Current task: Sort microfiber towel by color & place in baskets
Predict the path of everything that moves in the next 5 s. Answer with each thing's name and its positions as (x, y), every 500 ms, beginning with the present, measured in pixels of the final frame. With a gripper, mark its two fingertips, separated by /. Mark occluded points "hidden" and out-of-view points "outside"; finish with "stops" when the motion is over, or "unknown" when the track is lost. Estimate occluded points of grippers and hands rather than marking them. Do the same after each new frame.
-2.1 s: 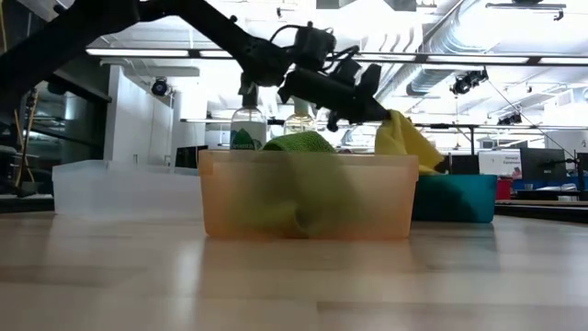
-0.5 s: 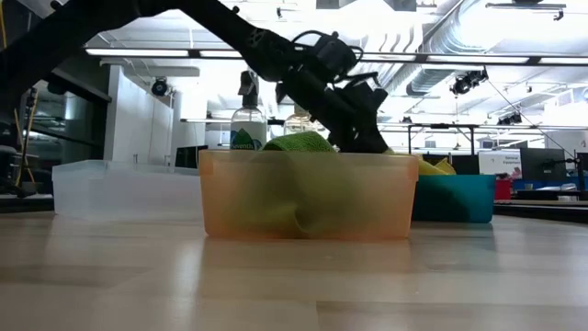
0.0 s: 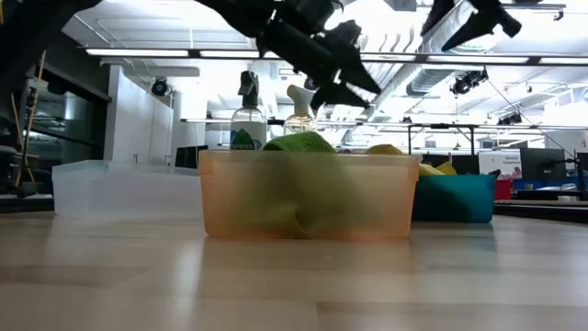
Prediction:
green microfiber towel: hidden hidden hidden hidden hidden hidden hidden hidden (138, 48) (241, 26) (296, 43)
robot's left gripper: (368, 108)/(378, 94) (334, 12)/outside outside outside outside outside outside outside outside outside outside
robot's right gripper: (421, 36)/(442, 50) (408, 146)/(408, 146) (405, 193)/(405, 193) (392, 164)/(392, 164) (386, 97)/(390, 102) (362, 42)/(369, 66) (362, 47)/(370, 72) (363, 51)/(371, 75) (362, 41)/(369, 68) (372, 19)/(377, 46) (382, 9)/(387, 36)

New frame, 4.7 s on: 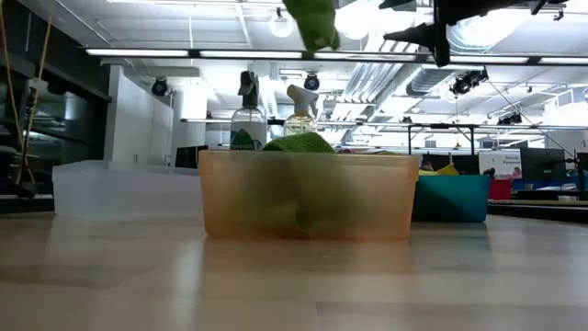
green microfiber towel: (311, 11) (299, 63) (327, 117) (320, 171) (319, 169) stops
pink microfiber towel: hidden hidden hidden hidden hidden hidden hidden hidden (166, 166) (194, 90) (202, 40)
robot's left gripper: outside (298, 15)/(298, 15) (303, 108)/(303, 108) (303, 167)/(303, 167) (300, 138)/(305, 126) (213, 90)/(216, 81) (135, 156)/(150, 157) (147, 182)/(165, 182) (156, 177)/(158, 177) (185, 60)/(185, 60) outside
robot's right gripper: (378, 10)/(383, 37) (381, 13)/(387, 39) (382, 17)/(388, 42) (382, 23)/(389, 47) (383, 24)/(390, 49) (383, 26)/(390, 50) (383, 27)/(391, 51) (383, 29)/(391, 53) (384, 31)/(392, 55) (384, 32)/(392, 56) (383, 6)/(389, 31)

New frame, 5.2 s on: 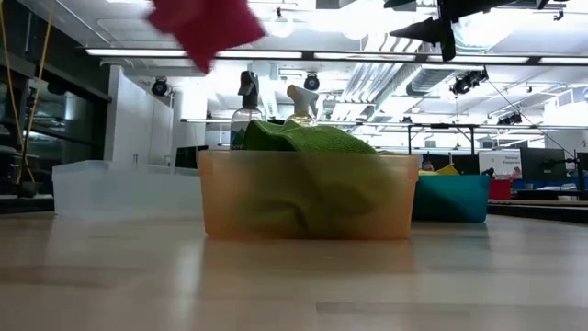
pink microfiber towel: (205, 20) (178, 97) (151, 173) (146, 180) (159, 187) (157, 195) stops
pink microfiber towel: hidden hidden hidden hidden hidden hidden hidden hidden (551, 103) (348, 73) (167, 69)
robot's left gripper: outside (163, 64)/(163, 64) (152, 138)/(152, 138) (170, 151)/(170, 151) (172, 144)/(181, 142) (206, 38)/(216, 24) (210, 37)/(220, 25) (211, 45)/(221, 35) (209, 9)/outside outside outside
robot's right gripper: (384, 7)/(389, 32) (384, 10)/(390, 35) (384, 11)/(390, 36) (384, 11)/(390, 36) outside/(386, 21) outside outside outside outside (290, 18)/(290, 18) (178, 48)/(179, 49)

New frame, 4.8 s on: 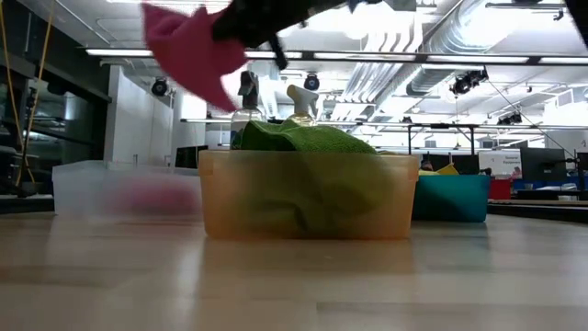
pink microfiber towel: (195, 51) (126, 96) (136, 147) (133, 167) (132, 175) stops
robot's left gripper: outside outside outside outside outside (181, 43)/(192, 37) (114, 144)/(130, 147) (105, 184)/(124, 183) (107, 210)/(125, 210) (135, 166)/(135, 166) (170, 16)/(170, 16)
robot's right gripper: (210, 37)/(210, 37) (145, 67)/(157, 77) (162, 83)/(190, 98) (184, 86)/(211, 94) (255, 112)/(263, 117) (372, 111)/(381, 119) (423, 102)/(447, 128) (418, 100)/(441, 125) (411, 95)/(434, 120) (405, 88)/(428, 116) (388, 67)/(409, 97)

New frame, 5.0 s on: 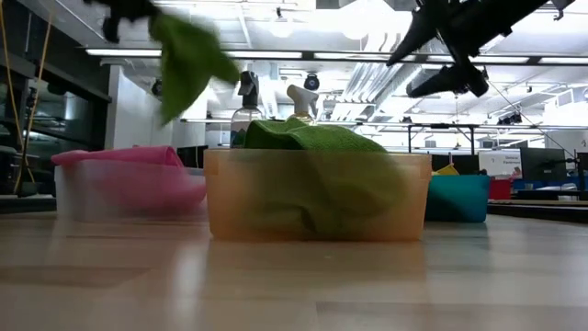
green microfiber towel: (326, 166) (326, 166) (326, 166) (326, 166) (322, 170) (318, 172) (318, 176) (320, 185) stops
green microfiber towel: (188, 63) hidden hidden (369, 75) (327, 105) (301, 111) (323, 133) (336, 163) stops
robot's left gripper: (170, 16)/(170, 16) outside outside outside (287, 113)/(287, 113) (235, 107)/(235, 107) (309, 99)/(309, 99) (303, 198)/(303, 198) (301, 184)/(307, 182) (279, 100)/(285, 87) (230, 34)/(230, 32)
robot's right gripper: (388, 67)/(409, 97) (378, 46)/(397, 79) (380, 42)/(398, 72) (410, 37)/(426, 65) (410, 39)/(427, 66) (406, 47)/(423, 73) (403, 50)/(422, 76) (383, 42)/(399, 74) (380, 36)/(396, 69) (385, 27)/(399, 60) (392, 31)/(399, 50)

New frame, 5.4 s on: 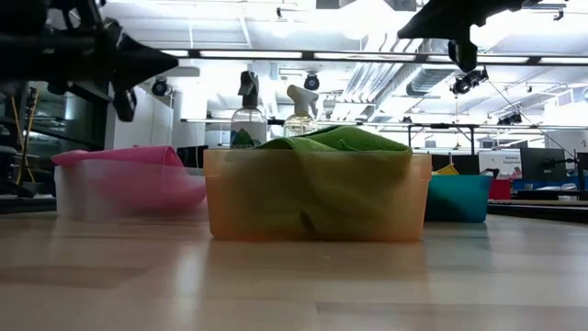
robot's left gripper: (180, 62)/(180, 62) (171, 70)/(171, 70) (171, 70)/(171, 70) (171, 70)/(171, 70) (171, 70)/(171, 70) (168, 65)/(168, 65) (154, 104)/(154, 104) (151, 78)/(151, 78) (150, 76)/(150, 76) (142, 71)/(142, 71) (143, 74)/(143, 74)
robot's right gripper: (398, 36)/(398, 36) (440, 41)/(440, 41) (448, 26)/(448, 26) (454, 55)/(454, 55) (463, 154)/(463, 154) (463, 129)/(463, 129) (467, 65)/(467, 66) (466, 69)/(466, 69) (466, 79)/(466, 79) stops

